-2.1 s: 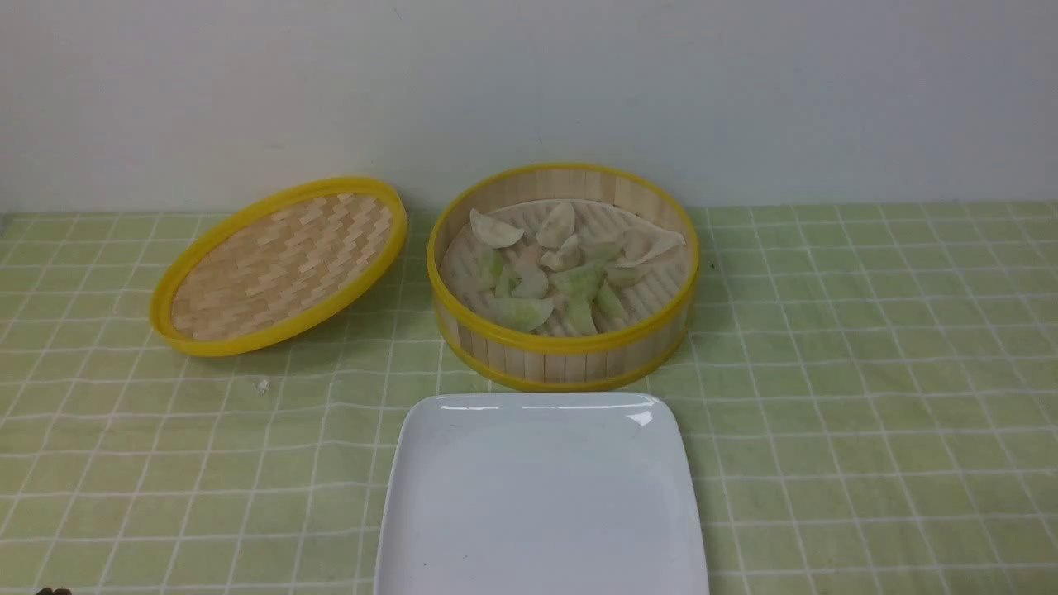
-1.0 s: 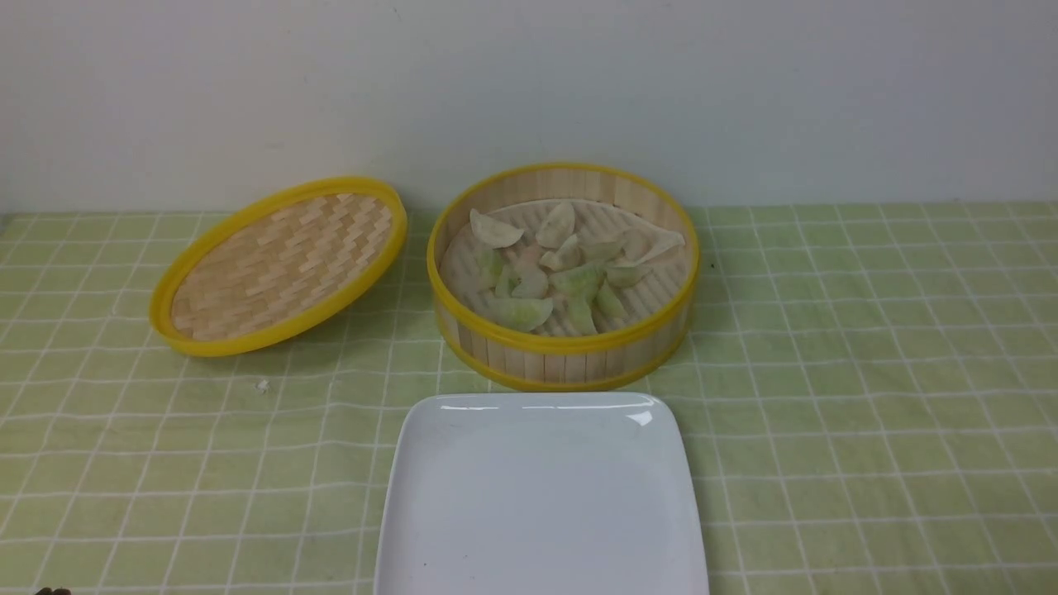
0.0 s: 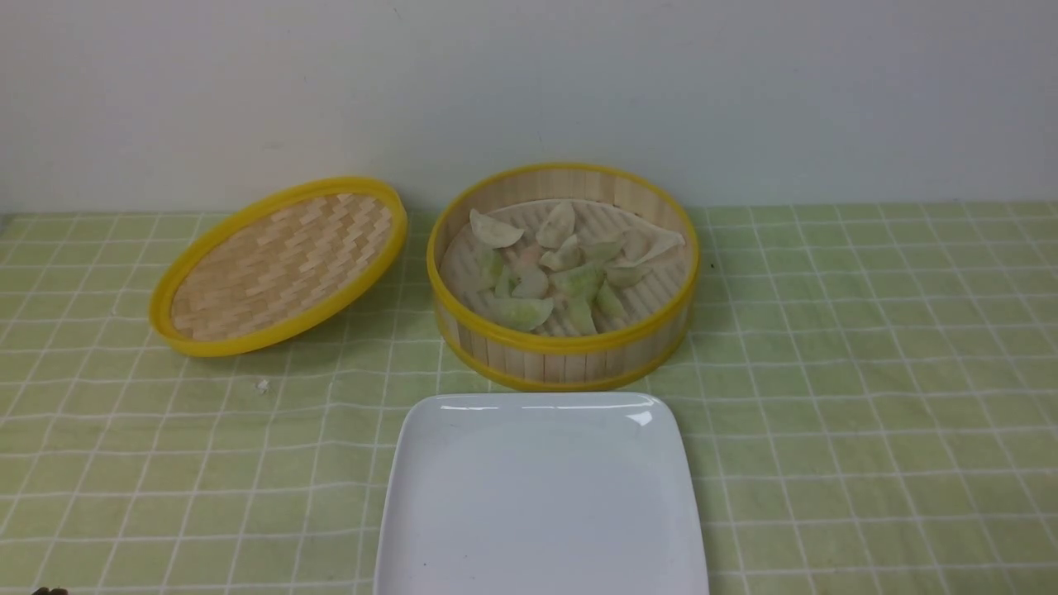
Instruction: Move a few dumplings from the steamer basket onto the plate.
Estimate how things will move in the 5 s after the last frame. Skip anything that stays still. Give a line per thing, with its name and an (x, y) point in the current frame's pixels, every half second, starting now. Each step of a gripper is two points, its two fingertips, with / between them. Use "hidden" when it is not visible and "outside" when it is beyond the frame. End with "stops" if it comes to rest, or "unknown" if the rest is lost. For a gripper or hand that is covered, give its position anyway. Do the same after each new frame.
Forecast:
pale green dumpling: (522, 312) (522, 312) (522, 312) (522, 312) (522, 312) (522, 312) (522, 312) (522, 276) (520, 238) (511, 318) (499, 453)
robot's left gripper: outside (40, 533)/(40, 533) outside (175, 352)/(175, 352) (425, 289)/(425, 289) (490, 270)/(520, 290) (493, 302)/(522, 321) (506, 278)/(520, 287) (490, 221)/(505, 232) (456, 377)/(473, 385) (464, 453)/(481, 460)
robot's right gripper: outside outside outside outside (1036, 373)/(1036, 373) (1033, 369)/(1033, 369) (1029, 368)/(1029, 368) (1029, 371)/(1029, 371) (1028, 372)/(1028, 372) (1028, 370)/(1028, 370) (1029, 354)/(1029, 354)

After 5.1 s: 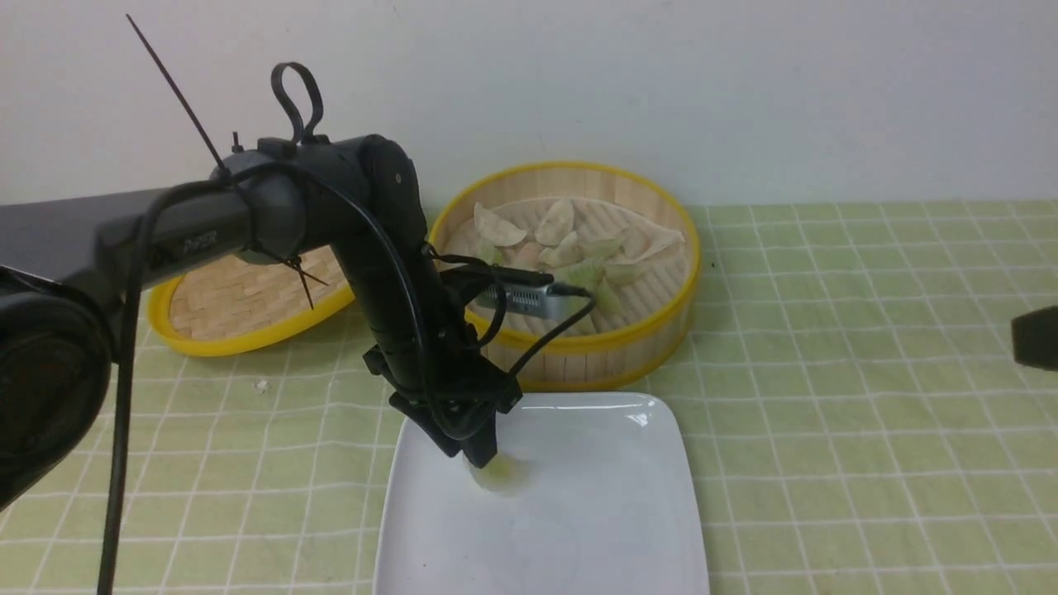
pale green dumpling: (498, 471) (478, 470) (465, 478) stops
small green dumpling: (610, 302) (610, 302) (610, 302) hidden hidden hidden (584, 469) (579, 485) stops
robot's left gripper: (463, 451)/(484, 460) (458, 330)/(465, 333) (279, 282)/(279, 282) (105, 401)/(105, 401) (84, 397)/(84, 397) (84, 394)/(84, 394) (86, 394)/(86, 394) (89, 358)/(89, 358) (88, 268)/(88, 268) (83, 213)/(83, 213) (72, 245)/(72, 245)
robot's right gripper: (1028, 341)/(1028, 341) (864, 228)/(864, 228) (670, 236)/(694, 230) (598, 302)/(633, 291) (619, 243)/(633, 237) (599, 347)/(615, 339) (559, 461)/(592, 448) (602, 345)/(638, 327) outside outside outside

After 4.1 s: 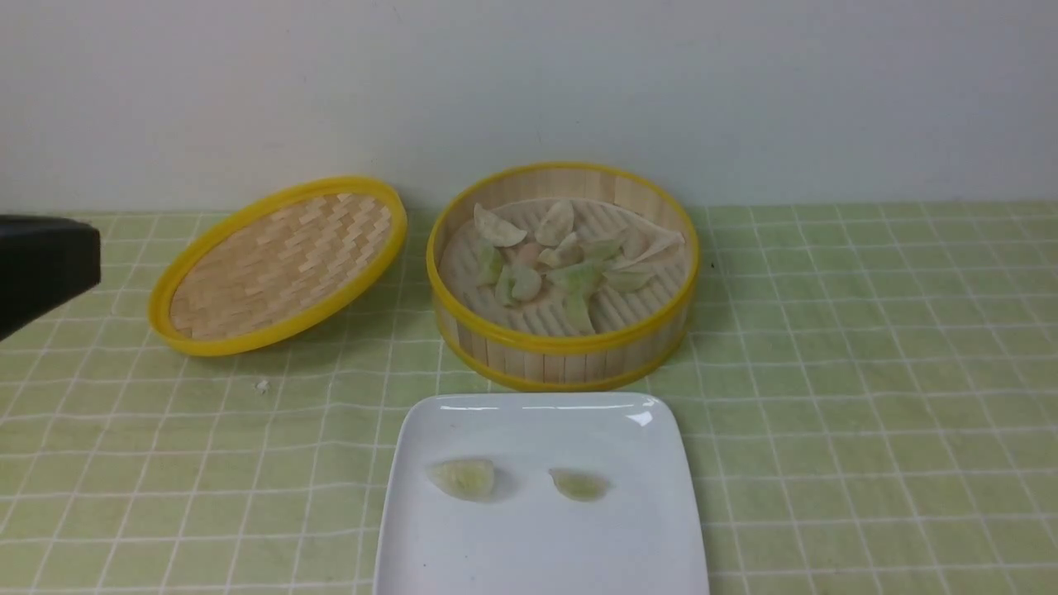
robot's left gripper: (86, 251)/(86, 251) (82, 211)/(82, 211) (59, 255)/(59, 255) (103, 318)/(103, 318) (85, 332)/(85, 332) (44, 539)/(44, 539) outside stops

